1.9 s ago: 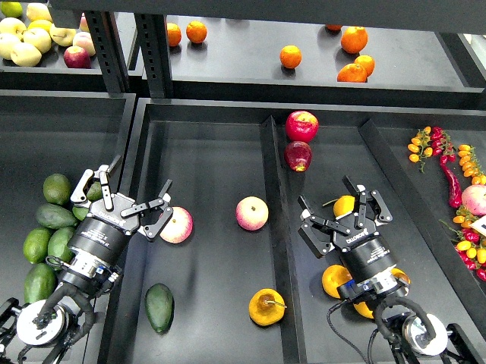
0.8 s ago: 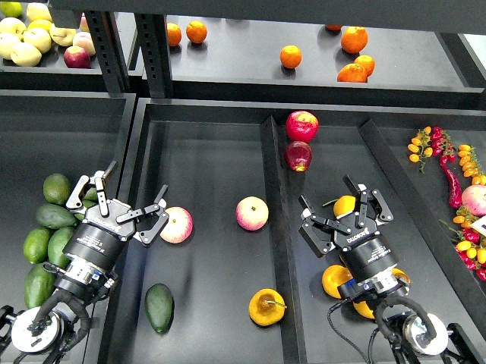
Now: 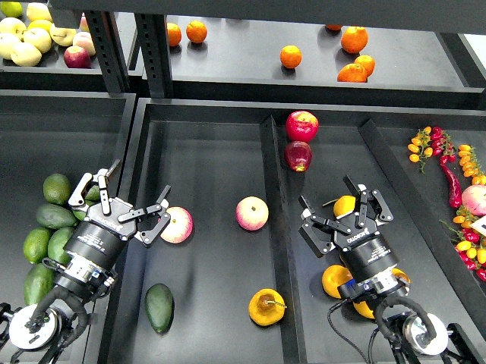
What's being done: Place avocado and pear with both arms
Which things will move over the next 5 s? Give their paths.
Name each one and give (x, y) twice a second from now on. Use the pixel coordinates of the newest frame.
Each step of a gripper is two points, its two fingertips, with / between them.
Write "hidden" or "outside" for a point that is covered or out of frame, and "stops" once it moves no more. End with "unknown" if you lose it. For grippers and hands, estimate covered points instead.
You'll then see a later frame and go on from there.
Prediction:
dark green avocado: (159, 308) (159, 308) (159, 308) (159, 308) (159, 308) (159, 308) (159, 308) (161, 309) (165, 310) (160, 280) (105, 231)
robot's left gripper: (129, 164)/(173, 189) (195, 179)/(211, 227) (216, 262)/(185, 291) (213, 309)/(172, 318) (174, 304)/(133, 310) (163, 289)/(122, 295) (175, 296)/(135, 302) (174, 303)/(140, 309) (168, 306)/(148, 309) (167, 279)/(154, 282) (102, 221)/(87, 225)
robot's right gripper: (344, 183)/(304, 198) (346, 183)/(306, 198) (364, 174)/(323, 185) (363, 167)/(323, 178) stops

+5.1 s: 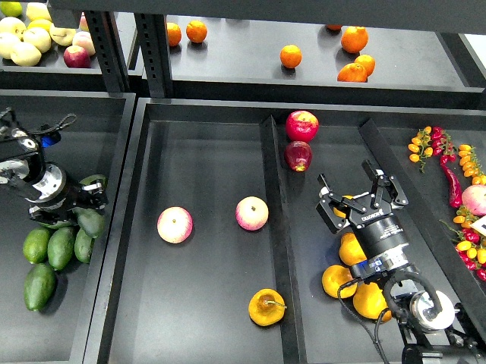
dark green avocado: (89, 219) (53, 222) (52, 239) (58, 249) (71, 279) (74, 288) (74, 287) (74, 287) (74, 287) hidden hidden
robot's left gripper: (90, 214)/(75, 220) (49, 213)/(34, 220) (55, 242)/(38, 251) (66, 246)/(41, 260) (73, 244)/(37, 265) (82, 206)/(48, 232) (115, 144)/(113, 186) (147, 119)/(181, 157) (125, 154)/(163, 188) (137, 176)/(173, 211) (156, 184)/(189, 221)
robot's right gripper: (363, 168)/(323, 179) (361, 170)/(322, 181) (360, 172)/(321, 183) (360, 173)/(321, 184) (360, 175)/(321, 186) (359, 176)/(320, 187) (356, 177)/(317, 188) (344, 179)/(306, 193) (316, 177)/(288, 212) (323, 214)/(315, 258) (309, 260)/(309, 302)

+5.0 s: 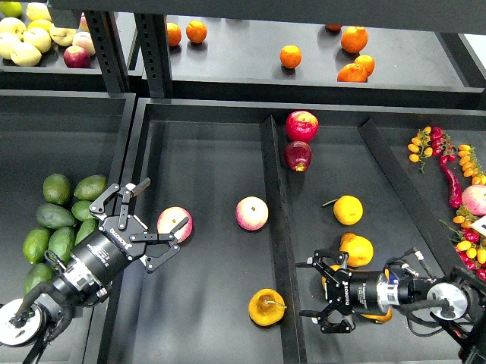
yellow pear: (267, 307) (267, 307) (267, 307) (265, 310) (262, 309) (262, 299) (291, 227) (323, 240) (355, 253) (351, 278) (336, 315)
robot's left gripper: (156, 184)/(189, 221) (155, 186)/(189, 223) (156, 187)/(189, 224) (156, 193)/(189, 230) (156, 194)/(189, 232) (156, 194)/(189, 232) (159, 196)/(192, 234) (161, 198)/(194, 235) (162, 199)/(195, 237) stops
robot's right gripper: (309, 259)/(310, 302) (289, 278)/(292, 320) (278, 289)/(280, 327) (271, 295)/(272, 323) (271, 302)/(271, 317) (268, 298)/(267, 309) (307, 220)/(303, 231) (369, 208)/(365, 219) (382, 274)/(379, 287) (367, 305)/(364, 319) (349, 314)/(346, 328)

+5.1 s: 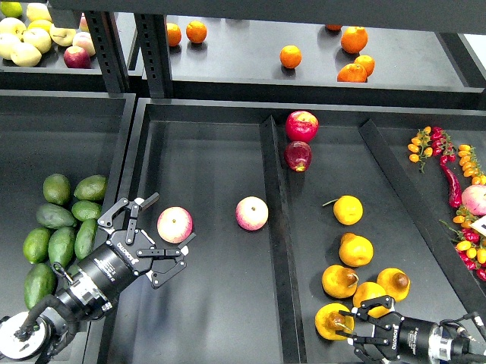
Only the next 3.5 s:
robot's left gripper: (164, 201)/(197, 239) (165, 203)/(197, 241) (166, 203)/(198, 241) (168, 204)/(200, 242) (168, 203)/(200, 242) (166, 201)/(198, 240) (160, 198)/(193, 235) (136, 157)/(176, 191)
robot's right gripper: (349, 314)/(346, 328) (349, 308)/(344, 331) (369, 286)/(363, 329) (392, 202)/(377, 244) (348, 131)/(313, 160) (339, 166)/(304, 183) (315, 204)/(280, 225) (311, 171)/(273, 194)

